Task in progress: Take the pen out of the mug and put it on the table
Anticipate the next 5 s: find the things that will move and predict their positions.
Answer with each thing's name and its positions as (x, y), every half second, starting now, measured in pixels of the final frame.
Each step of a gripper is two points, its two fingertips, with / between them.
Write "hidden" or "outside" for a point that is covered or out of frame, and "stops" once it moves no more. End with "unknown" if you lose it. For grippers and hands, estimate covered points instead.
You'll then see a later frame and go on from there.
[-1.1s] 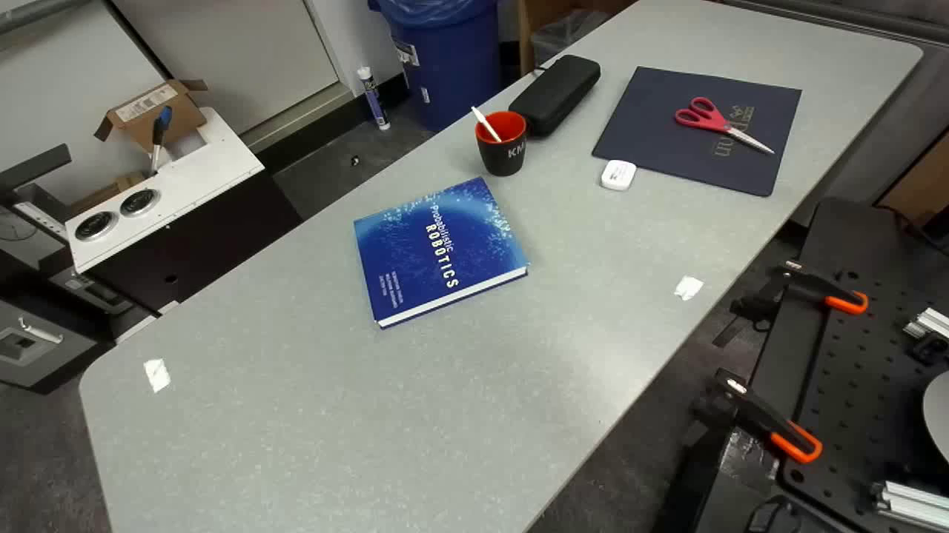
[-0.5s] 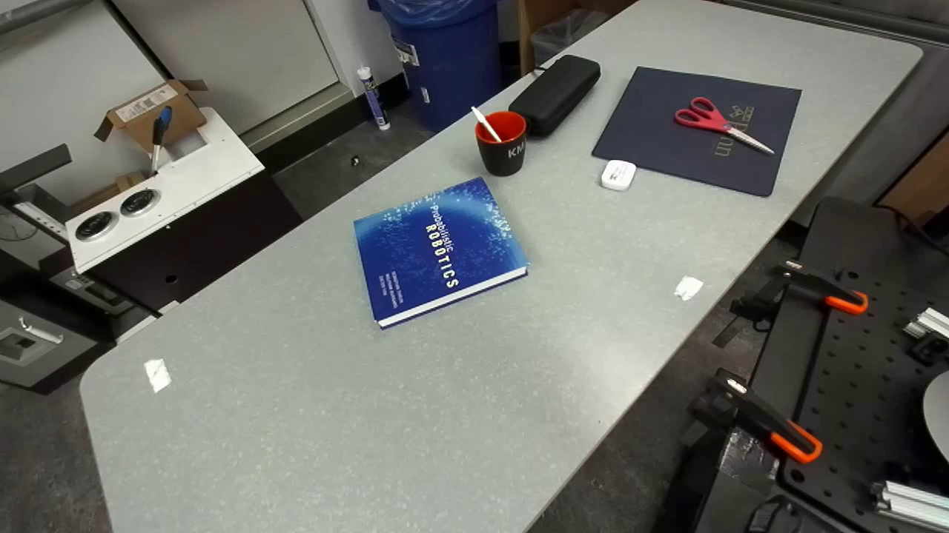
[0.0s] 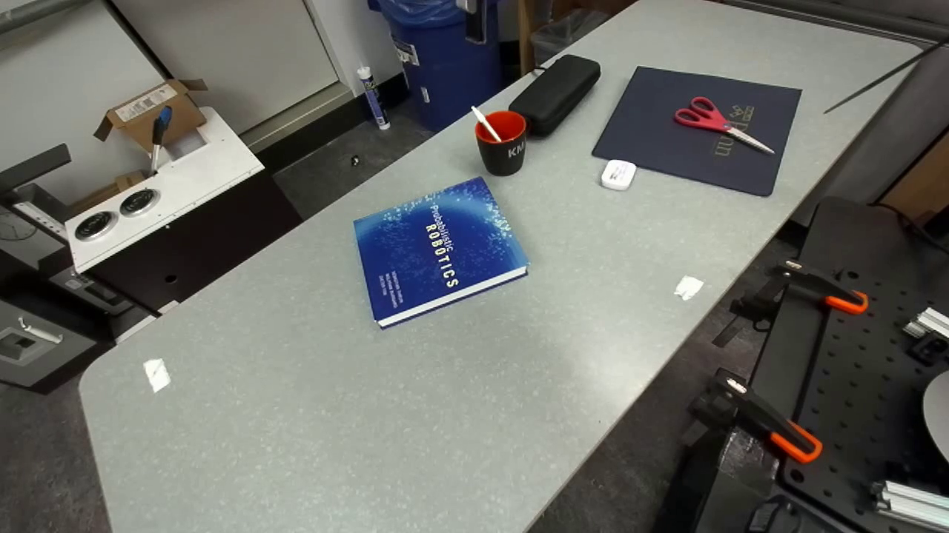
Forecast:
white pen: (494, 135) (494, 135) (494, 135) (494, 135) (494, 135) (494, 135) (494, 135) (494, 136) (490, 132) (506, 135) (558, 174)
black two-finger gripper: (476, 41)/(543, 27) (463, 46)/(532, 31) (454, 86)/(521, 73) (451, 123)/(507, 106) (448, 127)/(503, 109) (451, 126)/(503, 105) (456, 129)/(499, 108) (466, 125)/(489, 112) (472, 106)/(480, 102) (485, 107)/(494, 102) (533, 150)/(542, 144)

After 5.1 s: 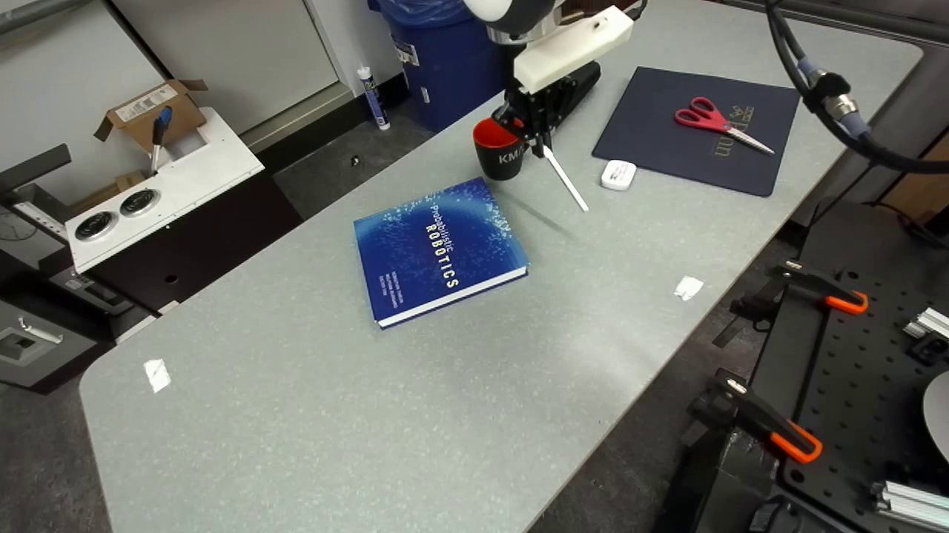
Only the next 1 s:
white pen: (565, 179) (586, 206) (593, 201)
black two-finger gripper: (540, 155)/(549, 150) (556, 181)/(570, 171) (534, 187)/(574, 157)

